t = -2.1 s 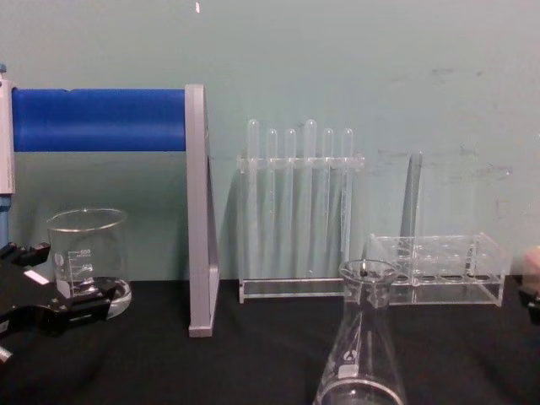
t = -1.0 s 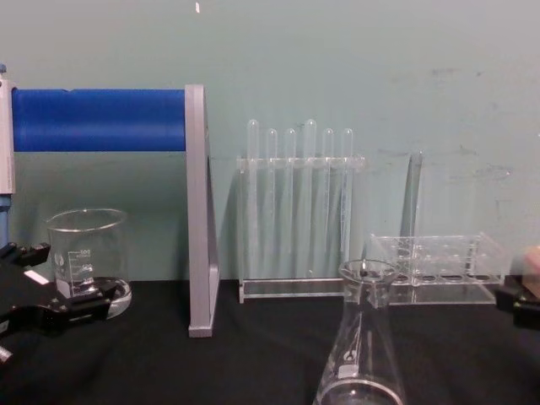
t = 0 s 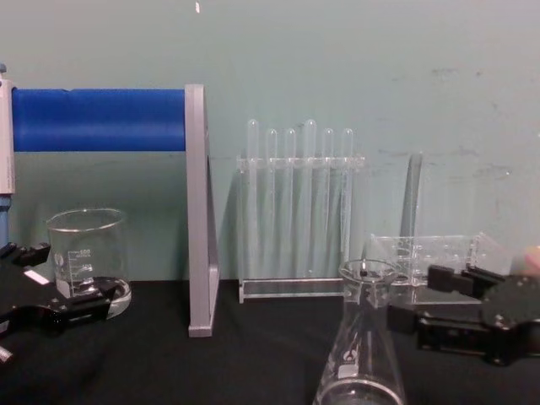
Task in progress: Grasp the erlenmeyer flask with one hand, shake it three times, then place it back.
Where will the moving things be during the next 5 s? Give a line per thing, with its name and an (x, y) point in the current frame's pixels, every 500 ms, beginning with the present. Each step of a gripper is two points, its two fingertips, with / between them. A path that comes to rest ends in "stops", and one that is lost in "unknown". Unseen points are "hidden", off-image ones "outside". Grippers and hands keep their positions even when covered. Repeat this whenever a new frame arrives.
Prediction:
glass erlenmeyer flask: (363, 361) (363, 361) (363, 361) (363, 361) (363, 361) (363, 361) (368, 336) (374, 305) (440, 208) (474, 208) (399, 225)
robot's right gripper: (391, 311)/(430, 274) (344, 314)/(383, 279) (327, 318)/(367, 281) (328, 318)/(368, 280) (329, 315)/(366, 281) (337, 306)/(357, 287) (338, 305)/(356, 288) (357, 239)/(377, 228) (431, 142)/(458, 136) (483, 139)/(513, 133) (379, 156)/(405, 147)

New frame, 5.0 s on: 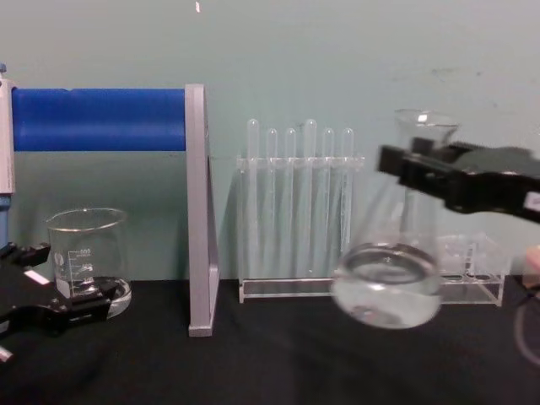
glass erlenmeyer flask: (399, 225) (339, 234) (430, 210) (538, 206) (457, 218) (304, 250) (313, 239) (451, 219) (532, 214) (470, 230) (342, 250)
robot's right gripper: (379, 156)/(405, 147) (272, 171)/(299, 160) (422, 144)/(451, 137) outside (442, 152)/(470, 144) (283, 178)/(309, 167) (295, 169)/(322, 158) (438, 152)/(467, 145) outside (460, 162)/(488, 154) (296, 185)/(322, 173)

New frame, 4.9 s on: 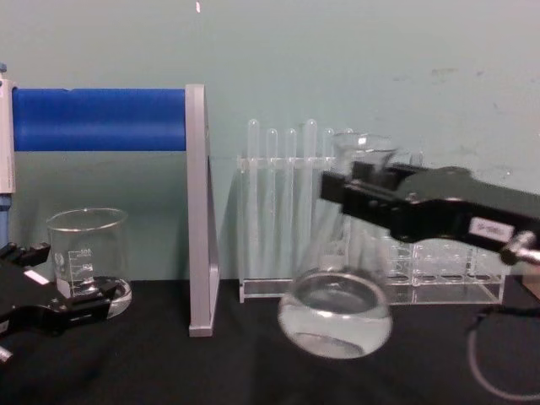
glass erlenmeyer flask: (343, 251) (336, 246) (443, 228) (427, 232) (373, 242) (319, 252) (305, 266) (295, 291) (298, 319) (304, 339) (309, 353)
robot's right gripper: (318, 181)/(344, 170) (290, 183)/(316, 171) (432, 159)/(460, 152) (519, 156)/outside (457, 161)/(486, 154) (302, 182)/(328, 171) (281, 195)/(307, 182) (268, 223)/(291, 208) (272, 261)/(292, 243) (278, 284)/(296, 264) (280, 301)/(297, 280)

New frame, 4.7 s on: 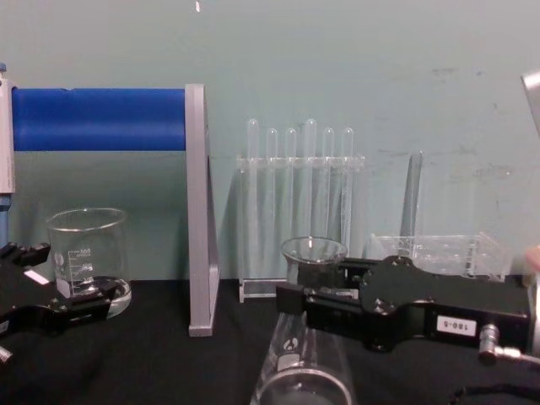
glass erlenmeyer flask: (306, 345) (310, 359) (313, 369) (316, 376) (319, 382) (320, 383) stops
robot's right gripper: (280, 289)/(297, 269) (283, 307)/(299, 285) (285, 320)/(301, 298) (287, 328)/(303, 305) (291, 333)/(307, 310) (291, 335)/(308, 313) (291, 336)/(308, 313) (289, 340)/(309, 314) (282, 351)/(317, 304) (281, 352)/(318, 303) (305, 361)/(340, 309)

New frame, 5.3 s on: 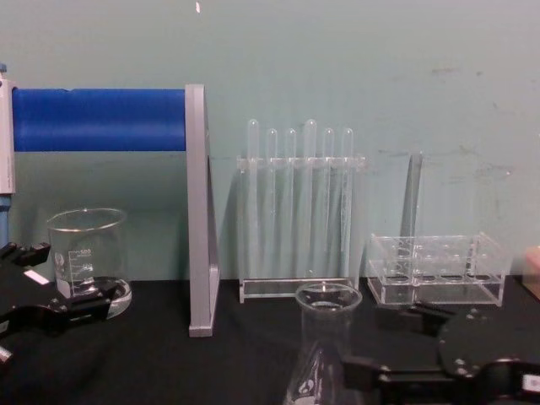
robot's right gripper: (347, 365)/(380, 312) (433, 336)/(471, 296) (417, 297)/(466, 267) (397, 299)/(450, 275) (394, 307)/(447, 286) stops

